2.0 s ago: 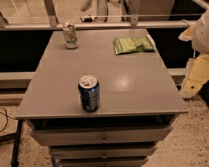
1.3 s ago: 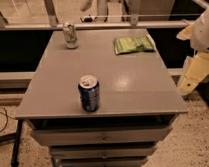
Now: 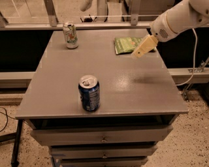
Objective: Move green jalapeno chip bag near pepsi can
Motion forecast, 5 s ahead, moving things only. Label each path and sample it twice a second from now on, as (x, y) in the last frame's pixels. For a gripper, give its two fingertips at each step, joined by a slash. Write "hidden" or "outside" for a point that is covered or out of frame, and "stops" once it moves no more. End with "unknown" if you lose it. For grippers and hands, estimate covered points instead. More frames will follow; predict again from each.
green jalapeno chip bag: (134, 45) (134, 45) (134, 45) (134, 45) (132, 45) (130, 45) stops
robot gripper: (133, 56)/(146, 37) (134, 53)/(147, 36) (135, 51)/(147, 36) (136, 52)/(148, 37) (138, 50)/(147, 40) (142, 46)/(145, 42) (142, 43)/(143, 41) (141, 44)/(143, 41) (141, 44)/(142, 42) (138, 47)/(144, 40) (135, 50)/(146, 39)

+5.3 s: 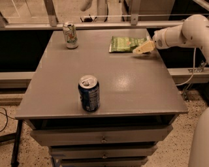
green jalapeno chip bag: (130, 45) (129, 45) (128, 43) (130, 45) (129, 49) (126, 60) (122, 67) (120, 70) (119, 71) (118, 72) (115, 74)
robot gripper: (133, 52)/(147, 38) (135, 50)/(145, 39) (139, 46)/(140, 43) (140, 41)/(142, 38) (139, 40)/(140, 38) (138, 51)/(139, 49) (135, 59)/(136, 56) (131, 60)/(132, 56) (129, 60)/(130, 57) (127, 61)/(128, 57) (124, 61)/(125, 58)

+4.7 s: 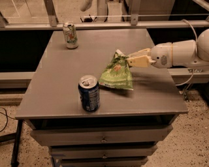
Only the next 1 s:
green jalapeno chip bag: (117, 73) (115, 75) (116, 79)
robot gripper: (126, 61)/(127, 57) (124, 64)/(127, 56) (122, 70)/(133, 51)

